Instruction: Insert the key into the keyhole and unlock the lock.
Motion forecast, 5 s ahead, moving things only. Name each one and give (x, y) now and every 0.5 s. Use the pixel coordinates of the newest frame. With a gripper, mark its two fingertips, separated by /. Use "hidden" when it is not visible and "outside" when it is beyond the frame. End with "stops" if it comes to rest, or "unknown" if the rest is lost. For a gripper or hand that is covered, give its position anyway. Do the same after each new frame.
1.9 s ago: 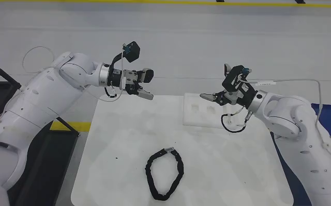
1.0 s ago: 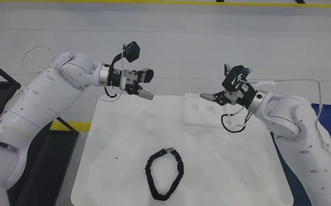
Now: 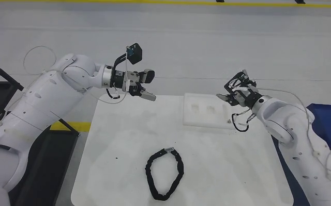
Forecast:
robot's right gripper: (216, 97)/(242, 73) (226, 111)/(251, 92) (223, 124)/(250, 114) (218, 121)/(245, 117) (219, 121)/(245, 117) (214, 128)/(236, 122) (213, 122)/(234, 117) (216, 123)/(235, 119) (223, 122)/(232, 120) (226, 122)/(230, 121) (226, 122)/(230, 121)

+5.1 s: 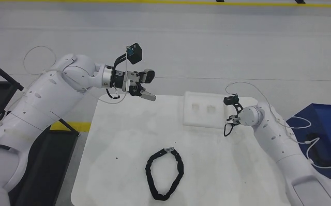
small silver key: (229, 120) (228, 115) (219, 111) (210, 110) (217, 94) (217, 92) stops
robot's left gripper: (154, 75)/(155, 99) (154, 75)/(155, 99) (154, 75)/(155, 99) (154, 75)/(155, 99) (154, 75)/(155, 99) (154, 75)/(155, 99) (153, 73)/(156, 97) (164, 109)/(167, 135) (163, 127)/(166, 153) (164, 129)/(166, 157) (164, 129)/(167, 157)
robot's right gripper: (227, 122)/(229, 122) (228, 118)/(228, 118) (218, 110)/(219, 110) (209, 109)/(210, 109) (216, 94)/(216, 94) (217, 91)/(217, 91) stops

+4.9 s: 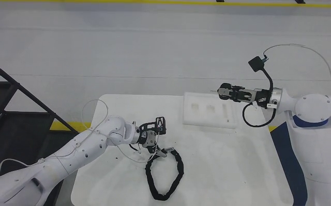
small silver key: (217, 91) (217, 91) (217, 91) (217, 91) (217, 91) (215, 94) (215, 112) (218, 115) (218, 118) (215, 125) (213, 127)
black sleeved chain lock: (164, 174) (164, 174) (164, 174) (164, 174) (165, 173) (167, 155) (175, 139) (179, 140) (182, 139) (192, 139) (195, 139)
robot's left gripper: (164, 129)/(166, 157) (166, 137)/(168, 165) (167, 137)/(168, 165) (168, 142)/(169, 159) (171, 147)/(171, 148) (175, 130)/(175, 131) (182, 124)/(182, 126) (189, 129)/(189, 130) (188, 126)/(188, 127) (199, 128)/(199, 130) (203, 125)/(203, 126)
robot's right gripper: (217, 91)/(217, 91) (217, 91)/(217, 91) (217, 91)/(217, 91) (217, 91)/(217, 91) (217, 91)/(217, 91) (215, 93)/(215, 93) (214, 111)/(214, 111) (218, 116)/(219, 116) (218, 115)/(219, 116) (214, 124)/(215, 124) (213, 127)/(213, 127)

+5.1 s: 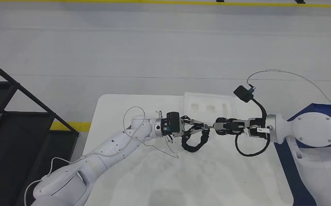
robot's right gripper: (212, 126)/(213, 126) (214, 124)/(214, 124) (214, 124)/(215, 125) (214, 126)/(214, 126) (213, 126)/(214, 126) (213, 126)/(213, 126) (212, 127)/(213, 127) (212, 127)/(212, 127) (211, 127)/(212, 127) (210, 128)/(211, 128) (205, 127)/(214, 127)

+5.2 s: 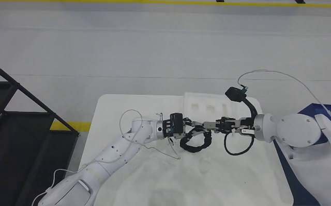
small silver key: (210, 127) (211, 125) (212, 122) (213, 121) (212, 121) (211, 121) (212, 121) (212, 126) (211, 128) (209, 129) (207, 131)
robot's right gripper: (202, 125)/(219, 124) (210, 137)/(223, 116) (216, 139)/(226, 117) (213, 140)/(222, 108) (214, 151)/(218, 114) (212, 158)/(213, 120) (214, 153)/(214, 114) (218, 149)/(214, 112) (210, 133)/(209, 125) (206, 130)/(206, 129) (203, 129)/(203, 126)

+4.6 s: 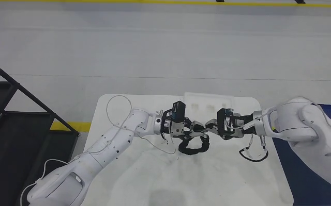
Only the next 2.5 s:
small silver key: (209, 129) (207, 131) (196, 139) (193, 148) (194, 146) (194, 144)
black sleeved chain lock: (194, 142) (195, 146) (190, 149) stops
robot's left gripper: (205, 130)/(204, 131) (201, 131)/(201, 132) (186, 138)/(186, 139) (184, 132)/(184, 146) (177, 94)/(180, 122) (166, 67)/(170, 96)
robot's right gripper: (205, 129)/(205, 128) (202, 134)/(203, 122) (209, 144)/(213, 113) (212, 147)/(216, 118) (216, 130)/(219, 102) (216, 103)/(221, 75)

